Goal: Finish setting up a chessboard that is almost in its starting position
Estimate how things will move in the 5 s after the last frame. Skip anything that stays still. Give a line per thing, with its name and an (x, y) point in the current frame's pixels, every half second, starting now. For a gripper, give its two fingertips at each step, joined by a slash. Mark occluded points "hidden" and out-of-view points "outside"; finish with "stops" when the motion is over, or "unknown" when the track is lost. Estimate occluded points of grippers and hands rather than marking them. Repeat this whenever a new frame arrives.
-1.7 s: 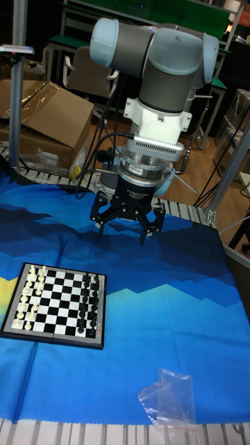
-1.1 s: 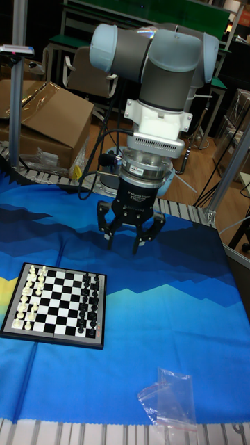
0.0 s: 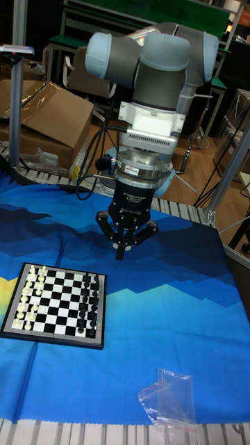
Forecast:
black two-finger gripper: (118, 259)/(121, 260) (113, 260)/(116, 261) (110, 261)/(114, 261) (105, 258)/(108, 258) (98, 255)/(101, 256) (73, 259)/(76, 259) (42, 267)/(45, 267) (30, 271)/(34, 272) (30, 271)/(34, 271) outside outside

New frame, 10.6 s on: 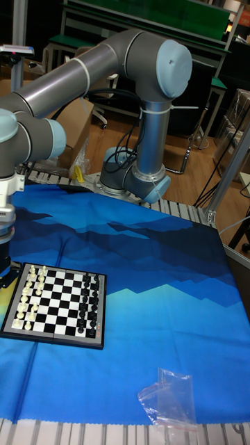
white chess pawn: hidden hidden hidden hidden hidden hidden hidden hidden (10, 268) (24, 272) (37, 276)
black two-finger gripper: outside outside outside outside outside outside outside outside (6, 265)/(14, 266) (20, 269)/(28, 270) (33, 273)/(41, 275)

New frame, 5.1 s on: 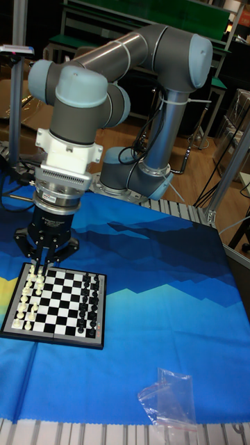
white chess pawn: (40, 277) (39, 283) (38, 291) (37, 294) (37, 295) (37, 297) stops
black two-finger gripper: (36, 274)/(44, 276) (35, 280)/(43, 282) (35, 288)/(42, 289) (34, 291)/(42, 292) (34, 293)/(41, 294) (34, 295)/(41, 296) stops

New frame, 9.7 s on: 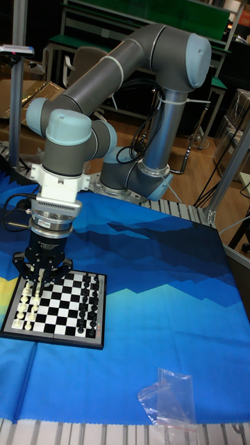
black two-finger gripper: (33, 296)/(41, 297) (33, 296)/(41, 297) (33, 296)/(41, 297) (34, 296)/(41, 297) (34, 296)/(41, 297) (33, 296)/(42, 297) (33, 295)/(42, 296) (32, 295)/(43, 296) (32, 293)/(43, 294) (31, 291)/(42, 292) (30, 289)/(41, 290)

